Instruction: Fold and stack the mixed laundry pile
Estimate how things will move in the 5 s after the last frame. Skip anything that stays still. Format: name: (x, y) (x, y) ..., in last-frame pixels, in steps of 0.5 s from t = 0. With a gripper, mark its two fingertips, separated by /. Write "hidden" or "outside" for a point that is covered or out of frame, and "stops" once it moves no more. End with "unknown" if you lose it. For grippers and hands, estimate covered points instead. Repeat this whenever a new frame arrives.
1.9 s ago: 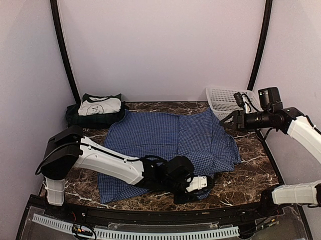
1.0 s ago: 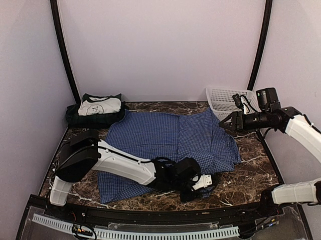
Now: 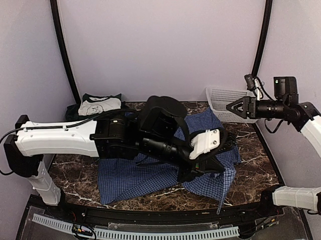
blue checkered shirt: (167, 154) (163, 151) (162, 150) (162, 150) (165, 148) (167, 146) (167, 146) (168, 146) (169, 144) (174, 140) (174, 139)
robot's left gripper: (223, 169)/(223, 169) (195, 116)/(195, 116) (188, 109)/(188, 109) (188, 100)/(189, 106) (129, 140)/(140, 143) (108, 199)/(117, 205) (107, 202)/(116, 208) (110, 203)/(118, 209) (115, 199)/(116, 199) (111, 170)/(111, 170) (114, 146)/(114, 146)
robot's right gripper: (227, 107)/(233, 108) (236, 113)/(235, 106) (215, 132)/(211, 119) (199, 123)/(199, 122) (218, 104)/(218, 103) (226, 99)/(226, 99) (226, 97)/(227, 97) (228, 95)/(228, 95) (232, 93)/(232, 93) (238, 88)/(238, 88) (231, 83)/(231, 83)

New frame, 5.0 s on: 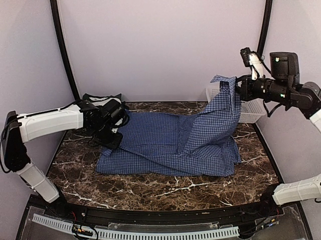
blue checkered shirt: (174, 139) (174, 138) (173, 139) (172, 141) (171, 142) (169, 143) stops
robot's left gripper: (114, 146)/(114, 146) (121, 147)/(122, 147) (117, 147)/(117, 147) (119, 148)/(119, 148) (110, 144)/(120, 147) (103, 137)/(119, 138) (97, 156)/(113, 152) (95, 165)/(109, 159) (94, 169)/(107, 163) (94, 172)/(107, 166) (98, 167)/(99, 166)
robot's right gripper: (231, 83)/(231, 83) (222, 78)/(222, 78) (212, 77)/(212, 77) (200, 88)/(200, 87) (189, 89)/(189, 89) (189, 97)/(204, 95) (219, 125)/(229, 128) (229, 151)/(237, 155) (230, 165)/(237, 168) (229, 166)/(232, 168) (232, 166)/(232, 166)

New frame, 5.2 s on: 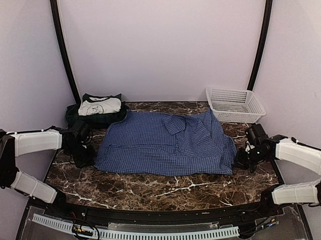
robot's left gripper: (93, 164)/(94, 163) (87, 163)/(95, 158) (95, 167)/(103, 162) (96, 169)/(104, 165) (95, 167)/(104, 163) (96, 169)/(104, 165) (100, 166)/(101, 165) (93, 166)/(93, 166) (89, 165)/(98, 161) (101, 151)/(112, 148) (112, 168)/(123, 165)
robot's right gripper: (236, 165)/(236, 165) (229, 163)/(235, 167) (223, 167)/(229, 171) (220, 167)/(228, 171) (221, 170)/(228, 173) (224, 174)/(227, 175) (226, 173)/(226, 173) (231, 171)/(232, 171) (224, 151)/(231, 154) (198, 148)/(206, 151) (207, 160)/(215, 164)

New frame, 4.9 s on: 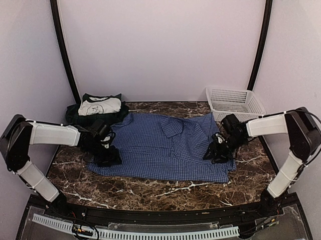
robot's left gripper: (111, 166)/(122, 163) (111, 170)/(125, 166) (116, 133)/(130, 127) (115, 132)/(129, 126) (113, 133)/(128, 126) (117, 124)/(131, 118) (115, 130)/(129, 123) (94, 131)/(108, 121) (95, 137)/(109, 127) (114, 140)/(127, 136) (119, 156)/(129, 154)
robot's right gripper: (205, 159)/(213, 163) (215, 146)/(223, 149) (179, 110)/(188, 107) (173, 122)/(178, 115) (174, 125)/(175, 125) (180, 85)/(180, 85) (167, 118)/(167, 118) (134, 149)/(134, 149) (118, 166)/(127, 159) (157, 143)/(167, 139) (181, 170)/(190, 168)

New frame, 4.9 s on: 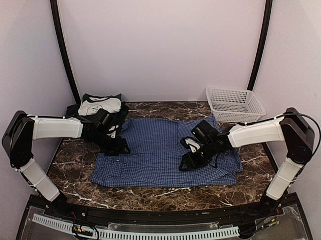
robot's left gripper: (119, 154)/(130, 152) (104, 159)/(117, 156) (89, 168)/(103, 162) (95, 174)/(103, 170) (99, 175)/(99, 175) (92, 180)/(93, 180) (94, 155)/(105, 151) (123, 160)/(132, 156) (125, 156)/(135, 153) (148, 134)/(157, 133) (159, 133)/(168, 133)
robot's right gripper: (180, 169)/(189, 167) (186, 162)/(197, 161) (211, 156)/(225, 160) (202, 146)/(214, 150) (203, 146)/(214, 150) (202, 145)/(214, 150) (207, 130)/(218, 134) (196, 161)/(206, 165) (210, 146)/(218, 148) (219, 166)/(227, 170) (218, 169)/(221, 171)

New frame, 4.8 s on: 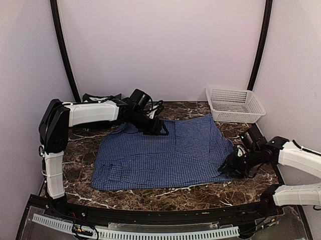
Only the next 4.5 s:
robot's left gripper: (159, 134)/(167, 134) (157, 133)/(166, 133) (149, 138)/(159, 138) (170, 136)/(176, 136) (176, 145)/(181, 144) (175, 145)/(180, 144) (177, 147)/(182, 146) (180, 145)/(181, 145) (175, 129)/(176, 129) (175, 117)/(175, 117)
robot's right gripper: (219, 170)/(226, 175) (224, 164)/(225, 164) (219, 140)/(227, 146) (207, 144)/(213, 147) (213, 166)/(218, 169) (215, 171)/(219, 172) stops

